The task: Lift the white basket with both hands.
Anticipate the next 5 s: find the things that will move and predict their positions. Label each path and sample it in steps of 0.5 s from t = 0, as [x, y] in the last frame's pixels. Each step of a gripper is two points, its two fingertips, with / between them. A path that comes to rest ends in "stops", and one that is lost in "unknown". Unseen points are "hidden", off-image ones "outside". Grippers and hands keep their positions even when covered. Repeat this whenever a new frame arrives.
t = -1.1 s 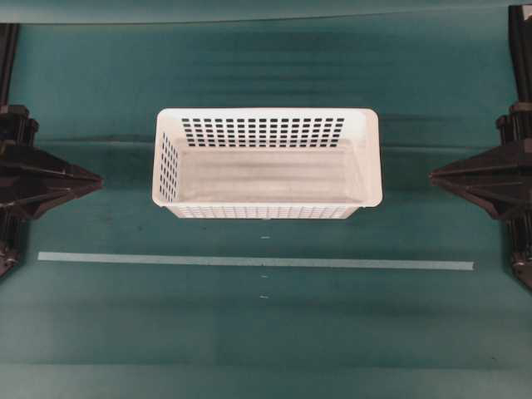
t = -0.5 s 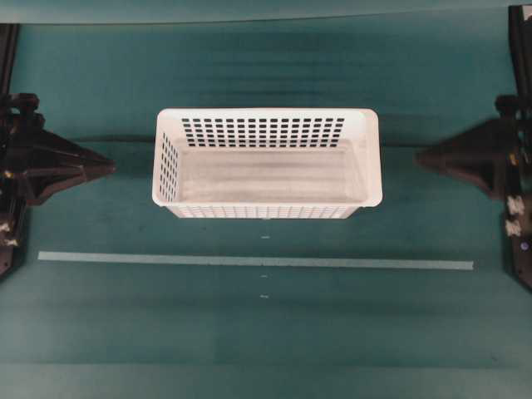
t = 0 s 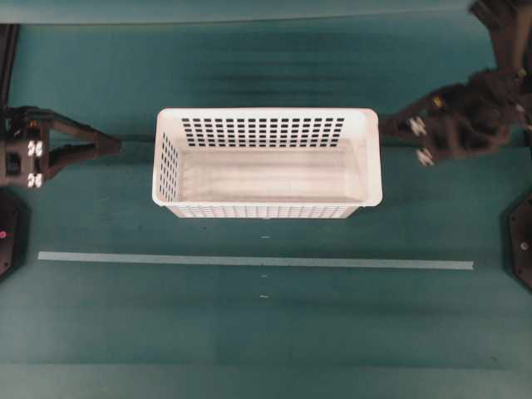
robot's left gripper: [131, 149]/[131, 149] [150, 156]/[150, 156] [154, 148]/[154, 148] [152, 142]/[171, 144] [142, 144]/[192, 149] [147, 159]/[197, 163] [158, 167]/[206, 172] [165, 170]/[212, 174] [189, 170]/[197, 171] [192, 171]/[192, 171] [187, 168]/[187, 168]
robot's right gripper: [376, 130]/[376, 130] [390, 134]/[390, 134] [389, 133]/[391, 132] [360, 131]/[390, 127] [346, 131]/[399, 128] [328, 136]/[378, 137] [326, 163]/[375, 164] [320, 162]/[367, 167] [345, 171]/[356, 172] [345, 170]/[354, 171] [341, 167]/[350, 167]

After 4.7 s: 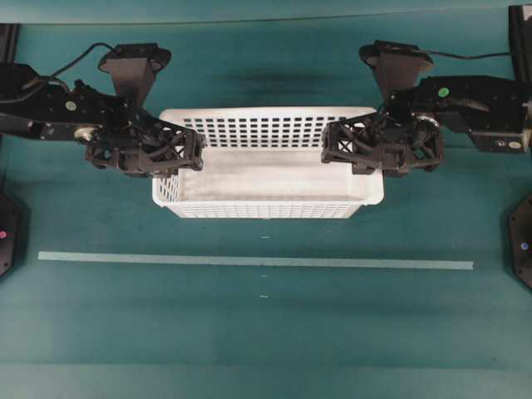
white perforated plastic basket: [268, 162] [266, 160] [265, 165] [265, 201] [265, 228] [267, 242] [266, 244] [265, 244] [267, 244] [264, 243] [263, 242]
robot's left gripper: [191, 171]/[192, 171] [185, 165]/[185, 165] [185, 173]/[185, 173] [182, 212]/[182, 212] [180, 241]/[180, 241] [185, 256]/[185, 256] [183, 255]/[183, 255] [184, 255]/[184, 255] [186, 256]/[188, 256] [172, 248]/[215, 256] [174, 243]/[215, 253]
robot's right gripper: [343, 168]/[352, 169] [343, 165]/[352, 166] [345, 174]/[354, 175] [348, 215]/[358, 216] [347, 239]/[357, 239] [351, 255]/[361, 256] [345, 256]/[355, 256] [345, 254]/[355, 254] [346, 253]/[355, 253] [315, 250]/[362, 250] [324, 244]/[376, 244]

